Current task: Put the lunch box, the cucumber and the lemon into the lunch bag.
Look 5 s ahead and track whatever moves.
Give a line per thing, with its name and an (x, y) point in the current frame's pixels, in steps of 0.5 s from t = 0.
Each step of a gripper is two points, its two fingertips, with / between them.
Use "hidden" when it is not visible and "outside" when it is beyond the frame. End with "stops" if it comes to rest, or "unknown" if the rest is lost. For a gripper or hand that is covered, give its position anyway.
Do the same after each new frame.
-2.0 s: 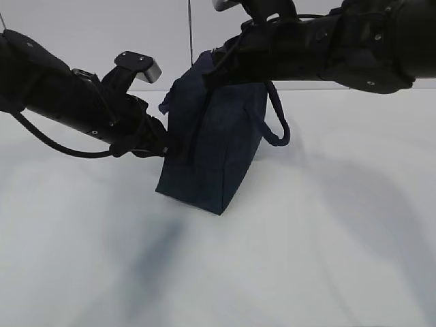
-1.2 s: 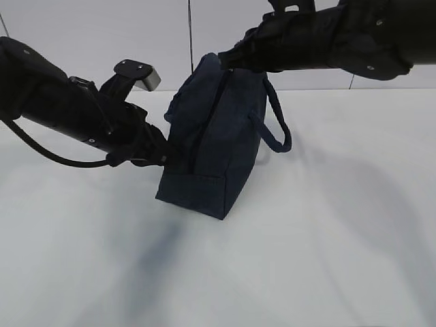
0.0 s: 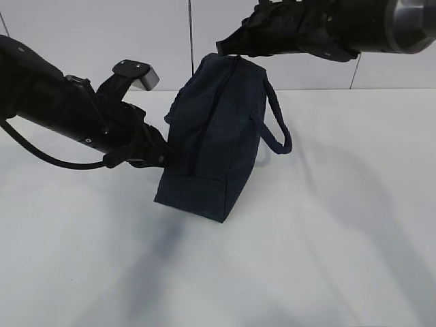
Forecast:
navy lunch bag: (214, 138) (220, 142) (220, 142) (217, 143) (214, 145) (212, 146) (207, 150) (201, 155) (196, 158) (192, 161) (189, 164)
robot's left gripper: (182, 163)/(183, 163) (196, 171)/(196, 171) (192, 157)/(196, 159) (188, 81)/(204, 86) (207, 80)/(221, 84) (216, 106)/(217, 106) (212, 110)/(212, 110) (204, 110)/(204, 110) (201, 114)/(201, 114) (198, 120)/(198, 120) (194, 124)/(194, 124)
robot's right gripper: (243, 37)/(243, 37) (253, 42)/(253, 42) (250, 45)/(250, 45) (248, 45)/(248, 45) (248, 45)/(248, 45) (247, 48)/(247, 48) (249, 53)/(249, 53) (261, 68)/(261, 68) (260, 83)/(260, 83) (257, 97)/(257, 97) (248, 104)/(248, 104)

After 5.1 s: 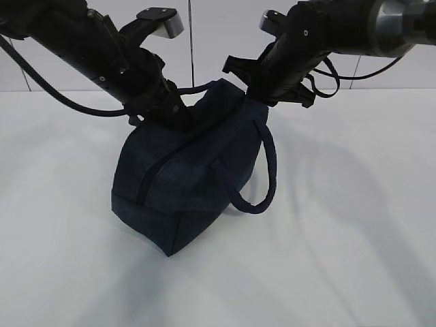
navy lunch bag: (188, 164) (187, 164) (186, 164) (184, 163) (183, 164) (180, 167) (176, 169) (175, 170) (174, 169) (171, 168) (169, 167)
robot's left gripper: (194, 124)/(194, 124) (194, 124)/(194, 124) (195, 120)/(200, 122) (198, 94)/(211, 98) (208, 102)/(210, 102) (207, 103)/(207, 103) (206, 106)/(206, 106) (206, 107)/(206, 107) (204, 107)/(208, 108) (188, 108)/(202, 112) (145, 101)/(159, 103)
robot's right gripper: (248, 104)/(248, 104) (256, 107)/(256, 107) (249, 98)/(249, 98) (243, 101)/(243, 101) (241, 101)/(241, 101) (240, 111)/(240, 111) (240, 119)/(240, 119) (240, 118)/(240, 118) (238, 108)/(255, 111) (243, 74)/(265, 77) (248, 50)/(272, 51)

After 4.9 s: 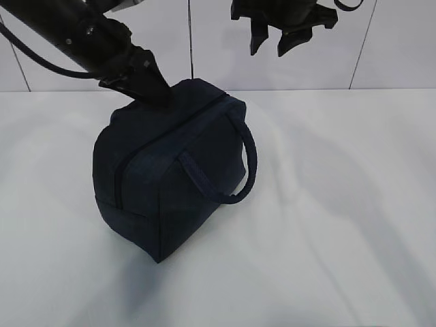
robot's left gripper: (158, 102)/(172, 103) (108, 86)/(125, 88) (77, 66)/(96, 70) (22, 14)/(40, 16) outside outside stops
robot's right gripper: (252, 51)/(275, 51) (241, 40)/(265, 41) (289, 33)/(317, 30) (386, 23)/(419, 17) outside outside stops

